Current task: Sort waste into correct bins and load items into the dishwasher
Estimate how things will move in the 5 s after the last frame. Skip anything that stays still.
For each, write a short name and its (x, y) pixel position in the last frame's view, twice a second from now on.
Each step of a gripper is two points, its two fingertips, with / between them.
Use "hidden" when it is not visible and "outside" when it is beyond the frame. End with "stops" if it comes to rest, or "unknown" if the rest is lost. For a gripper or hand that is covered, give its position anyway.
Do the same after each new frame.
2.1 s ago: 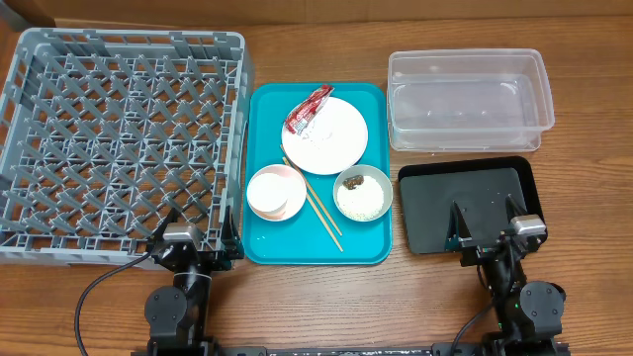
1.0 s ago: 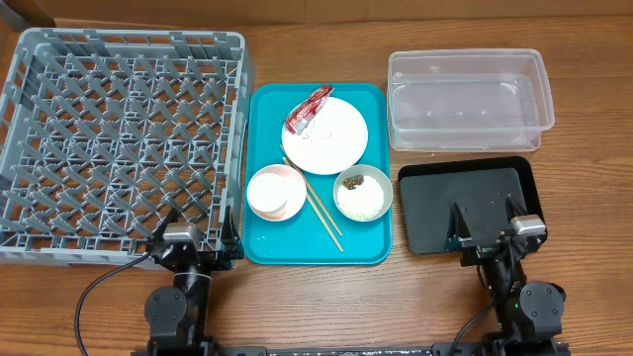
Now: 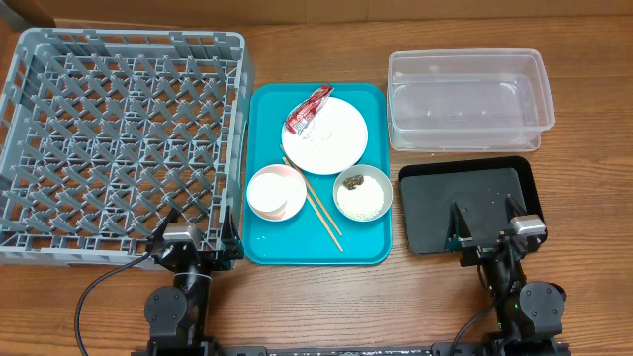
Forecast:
robot's left gripper: (177, 210)/(228, 208) (177, 210)/(228, 208) (176, 216)/(227, 213) (170, 206)/(223, 200) (170, 200)/(223, 193) (168, 194)/(222, 187) (168, 194)/(222, 187) (169, 197)/(222, 190) (169, 199)/(222, 192) (169, 199)/(222, 192) (170, 206)/(223, 199)
robot's right gripper: (454, 203)/(506, 197) (454, 203)/(506, 197) (453, 205)/(502, 202) (457, 190)/(507, 190) (447, 166)/(497, 170) (439, 167)/(487, 171) (438, 166)/(487, 170) (436, 163)/(483, 166) stops

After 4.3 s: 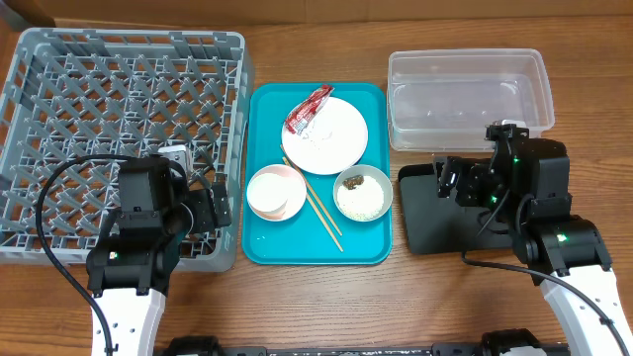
crumpled white napkin: (318, 130) (318, 130) (318, 130) (318, 130) (318, 130) hidden hidden hidden hidden (408, 114) (412, 116)
robot's left gripper: (169, 199)/(222, 192) (169, 201)/(222, 194) (170, 213)/(223, 206) (151, 221)/(204, 207) stops
robot's right gripper: (436, 161)/(483, 164) (436, 161)/(483, 164) (425, 156)/(473, 157) (380, 146)/(425, 140) (341, 102)/(385, 94) (321, 106)/(359, 99) (310, 130)/(340, 124) (329, 121)/(335, 120) (416, 73)/(424, 74) (374, 49)/(411, 55) (292, 84)/(327, 82)

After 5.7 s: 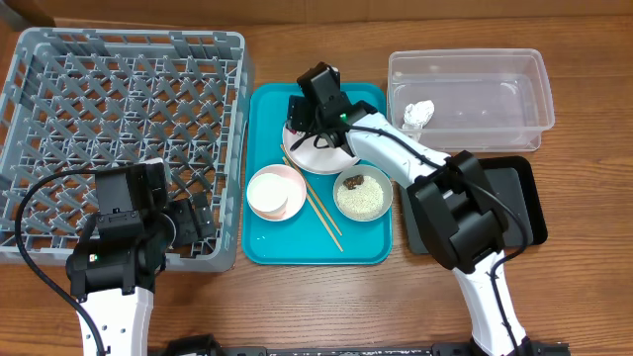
red wrapper: (308, 109) (308, 110) (309, 111) (309, 111) (309, 111) (309, 111) (309, 111) (317, 115) (345, 109) (417, 89) (455, 111)
robot's right gripper: (292, 111)/(319, 115) (308, 124)/(311, 124) (316, 107)/(320, 108) (300, 92)/(325, 97) (297, 92)/(320, 103) (301, 99)/(319, 110) (311, 110)/(318, 115) (316, 113)/(316, 113) (337, 108)/(337, 108) (436, 86)/(443, 88) (435, 99)/(461, 104)

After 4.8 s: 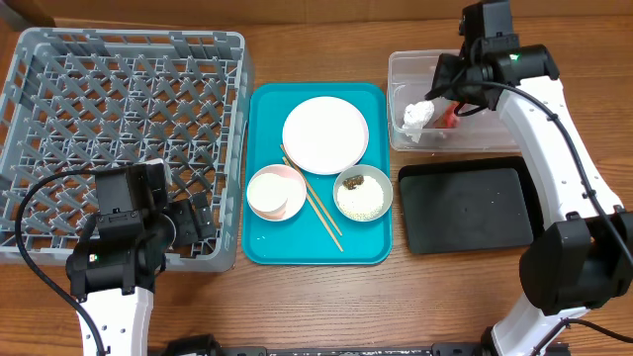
robot's right gripper: (437, 85)/(461, 90) (452, 88)/(484, 94) (460, 121)/(496, 128) (462, 158)/(500, 164) (463, 183)/(501, 189) (406, 196)/(447, 190) (359, 187)/(405, 174) (348, 172)/(393, 160) (334, 191)/(366, 180) (325, 200)/(343, 194) (329, 201)/(336, 199)

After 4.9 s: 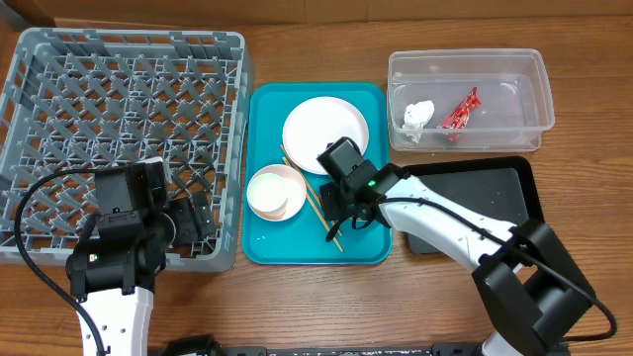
grey bowl: (362, 193) (362, 193) (362, 193) (363, 192) (391, 184) (428, 181) (435, 191) (449, 184) (468, 175) (478, 169) (444, 176)
white rice: hidden hidden hidden hidden (398, 187) (432, 184) (448, 197) (458, 208) stops
brown food scrap: hidden hidden hidden hidden hidden (434, 171) hidden (481, 195) stops
robot's right gripper: (330, 201)/(338, 199) (333, 201)/(338, 200) (336, 203)/(339, 202) (339, 200)/(339, 199) (357, 179)/(358, 179) (415, 158)/(415, 159) (429, 170)/(429, 170) (462, 162)/(462, 162) (486, 153)/(486, 154) (496, 146)/(496, 146) (449, 155)/(449, 155)

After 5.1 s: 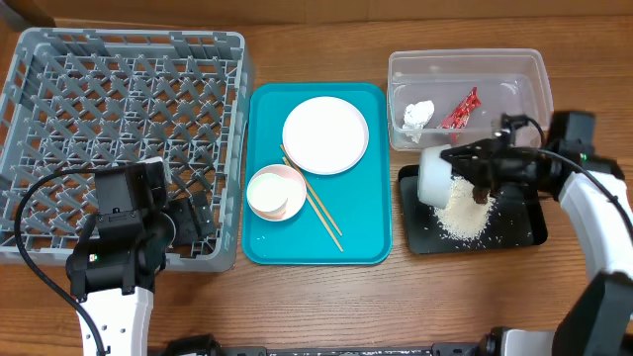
grey bowl: (437, 177) (458, 166) (444, 159) (379, 169) (358, 179) (351, 187) (345, 194) stops
white cup: (269, 194) (269, 194) (269, 194) (269, 194) (269, 194) (269, 194) (271, 196) (284, 188) (329, 120) (322, 118) (312, 125)
robot's left gripper: (151, 220)/(204, 207) (151, 220)/(204, 207) (151, 220)/(204, 207) (151, 220)/(204, 207) (151, 220)/(204, 207) (151, 220)/(204, 207) (151, 220)/(204, 207) (151, 220)/(204, 207) (185, 185)/(233, 177) (269, 130)/(300, 149) (290, 116)/(307, 156)
robot's right gripper: (440, 157)/(440, 157) (453, 153)/(453, 154) (423, 157)/(423, 157) (358, 173)/(358, 173) (326, 206)/(330, 203) (293, 173)/(311, 163) (280, 193)/(297, 185) (299, 187)/(299, 186) (353, 119)/(354, 119) (341, 127)/(342, 127) (330, 136)/(330, 136)

